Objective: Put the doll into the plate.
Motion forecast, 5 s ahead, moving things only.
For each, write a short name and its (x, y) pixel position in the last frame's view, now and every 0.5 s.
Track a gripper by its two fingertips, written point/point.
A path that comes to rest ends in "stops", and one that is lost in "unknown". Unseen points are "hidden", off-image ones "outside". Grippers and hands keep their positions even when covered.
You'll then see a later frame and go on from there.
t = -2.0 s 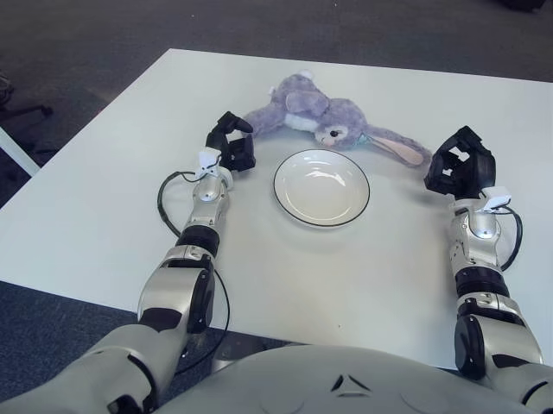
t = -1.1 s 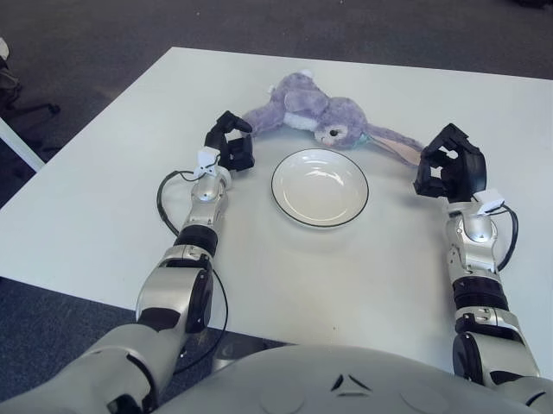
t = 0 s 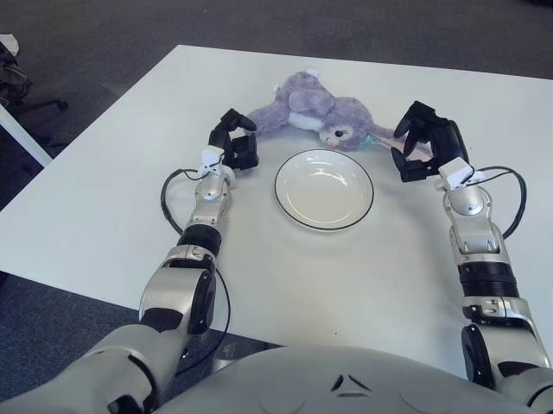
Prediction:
right gripper: (392, 148)/(396, 135) (389, 141)/(391, 126) (380, 131)/(383, 111) (372, 120)/(376, 96) (367, 120)/(369, 87) (364, 125)/(360, 83) (356, 137)/(347, 91) (343, 141)/(334, 96) (333, 143)/(327, 98) (327, 142)/(324, 98) (324, 141)/(325, 97)

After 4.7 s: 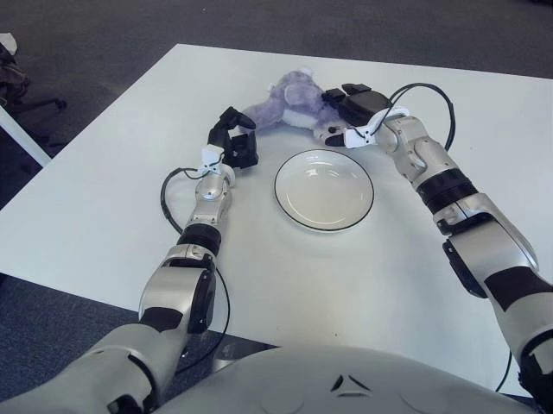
purple plush rabbit doll: (321, 116) (323, 114) (325, 113) (326, 113) (329, 113) (332, 113) (335, 115) (338, 116) (340, 116) (343, 113) (347, 108)
right gripper: (325, 141)/(323, 97) (324, 140)/(327, 97) (323, 139)/(330, 97) (323, 141)/(332, 99) (325, 142)/(335, 100) (327, 143)/(340, 102) (335, 140)/(343, 102) (344, 136)/(346, 102) (346, 137)/(350, 101) (350, 138)/(357, 98) (358, 134)/(368, 95)

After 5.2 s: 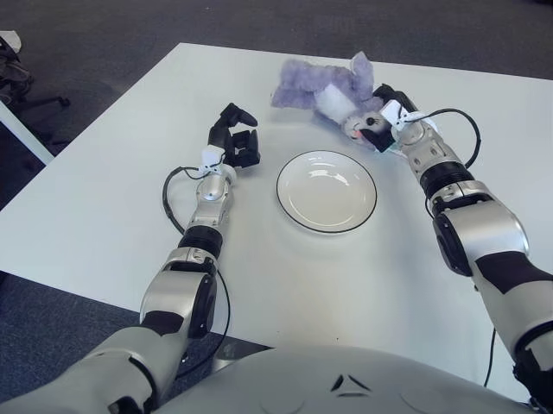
purple plush rabbit doll: (349, 106) (348, 107) (347, 107) (355, 97) (362, 87) (368, 84) (371, 92) (370, 112) (368, 137) (368, 151) (368, 162)
right gripper: (361, 131)/(373, 94) (367, 128)/(376, 95) (370, 121)/(376, 96) (378, 108)/(384, 87) (386, 94)/(392, 78) (393, 91)/(398, 75) (400, 103)/(400, 82) (405, 125)/(396, 95) (410, 149)/(391, 111) (411, 162)/(387, 120) (410, 172)/(385, 129)

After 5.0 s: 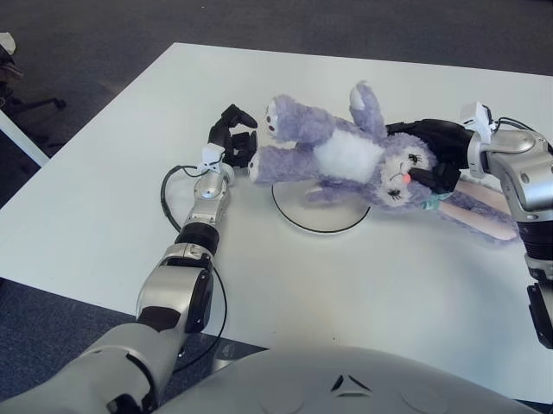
purple plush rabbit doll: (368, 162) (367, 166) (366, 171) (359, 169) (353, 166) (347, 159) (344, 154) (342, 149) (341, 150) (341, 154) (337, 156)
right gripper: (410, 172)/(385, 129) (407, 176)/(382, 133) (405, 181)/(380, 137) (398, 177)/(374, 134) (391, 173)/(367, 131) (387, 165)/(362, 122) (385, 159)/(359, 115) (385, 155)/(358, 109) (382, 154)/(355, 109) (378, 159)/(353, 115) (369, 160)/(349, 119)

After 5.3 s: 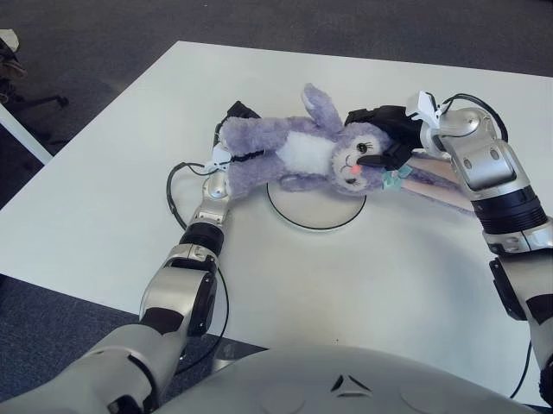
right gripper: (358, 160)/(346, 122) (353, 141)/(342, 126) (356, 132)/(341, 125) (360, 122)/(340, 124) (368, 121)/(352, 109) (379, 118)/(368, 95) (408, 107)/(399, 84) (433, 107)/(428, 83) (453, 123)/(454, 97) (444, 144)/(457, 119) (437, 147)/(452, 123)

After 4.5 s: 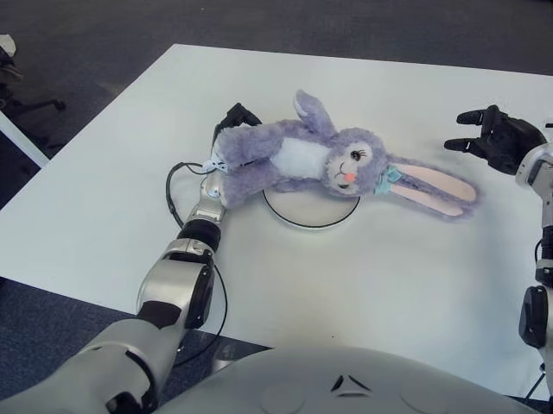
right gripper: (444, 144)/(457, 119) (437, 147)/(452, 123) (430, 150)/(447, 128) (423, 154)/(442, 132) (421, 147)/(432, 135) (419, 140)/(423, 138) (409, 144)/(415, 141) (404, 150)/(410, 145) (405, 152)/(411, 148) (422, 149)/(425, 146) (432, 150)/(436, 144)

